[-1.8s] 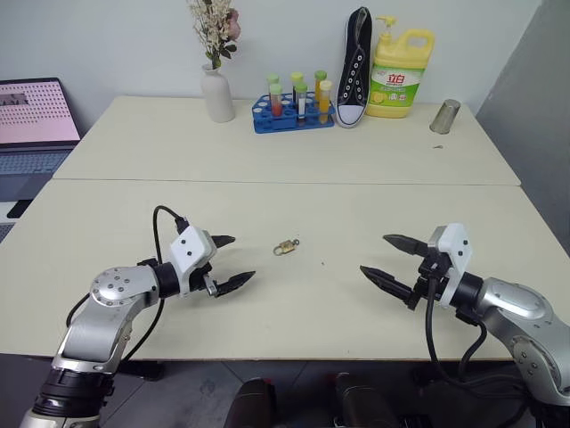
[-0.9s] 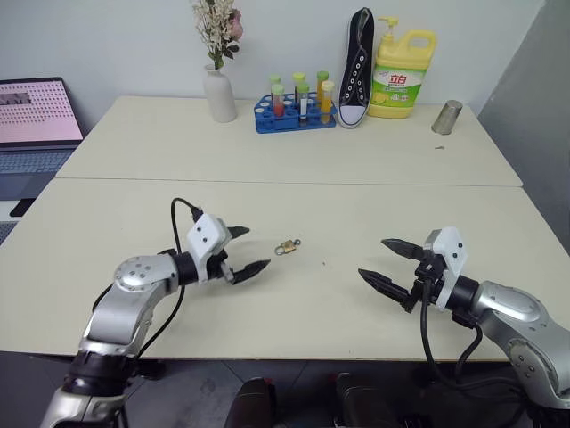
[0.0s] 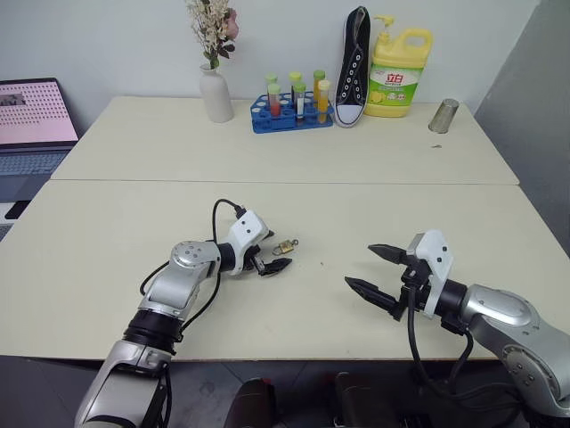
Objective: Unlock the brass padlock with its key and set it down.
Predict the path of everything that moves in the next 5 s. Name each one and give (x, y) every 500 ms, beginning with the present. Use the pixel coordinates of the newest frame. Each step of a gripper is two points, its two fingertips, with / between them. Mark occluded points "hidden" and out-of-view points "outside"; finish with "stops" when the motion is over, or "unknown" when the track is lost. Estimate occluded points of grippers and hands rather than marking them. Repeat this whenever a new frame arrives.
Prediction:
brass padlock: (284, 248) (284, 245) (301, 251) (313, 258) (312, 256) (313, 256) (315, 258) (316, 260) (315, 260) stops
small metal key: (296, 243) (295, 241) (315, 250) (328, 259) (328, 258) (327, 258) (329, 260) (330, 263) (329, 263) stops
left gripper: (274, 234)/(292, 260) (281, 237)/(291, 251) (305, 244)/(307, 257) (320, 249)/(317, 263) (320, 248)/(315, 261) (320, 247)/(315, 261) (321, 250)/(316, 263) (322, 252)/(317, 266) (321, 252)/(315, 266) stops
right gripper: (368, 247)/(345, 278) (368, 247)/(344, 278) (376, 251)/(353, 283) (365, 255)/(344, 286) (343, 253)/(325, 281) (330, 256)/(322, 266) (328, 261)/(326, 260) (330, 265)/(328, 263) (331, 267)/(326, 270) (332, 270)/(323, 279) (338, 264)/(324, 284)

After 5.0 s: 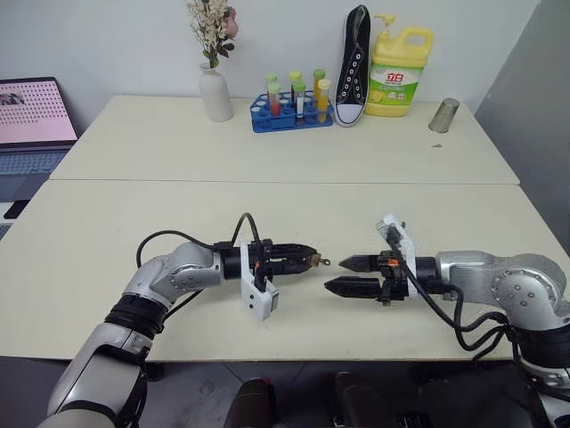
brass padlock: (311, 259) (311, 257) (311, 255) (311, 255) (316, 252) (319, 249) stops
left gripper: (317, 251)/(312, 265) (318, 249)/(312, 263) (318, 247)/(313, 262) (317, 247)/(313, 263) (309, 229)/(313, 263) (306, 224)/(314, 258) (309, 238)/(314, 251) (313, 251)/(314, 244) (312, 250)/(315, 246) (314, 246)/(316, 243) (305, 237)/(308, 233)
right gripper: (338, 264)/(324, 284) (329, 249)/(314, 270) (319, 250)/(310, 259) (315, 254)/(311, 256) (320, 255)/(317, 254) (322, 255)/(321, 252) stops

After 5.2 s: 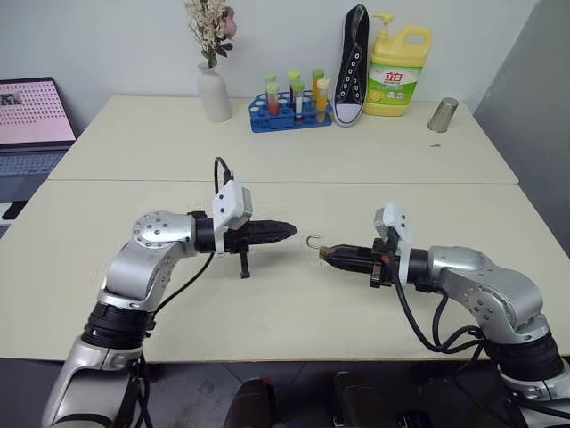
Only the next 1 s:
brass padlock: (322, 249) (323, 267) (322, 276)
left gripper: (294, 233)/(297, 229) (288, 251)/(286, 297) (288, 250)/(286, 297)
right gripper: (322, 258)/(322, 253) (324, 275)/(323, 270) (322, 284)/(322, 281)

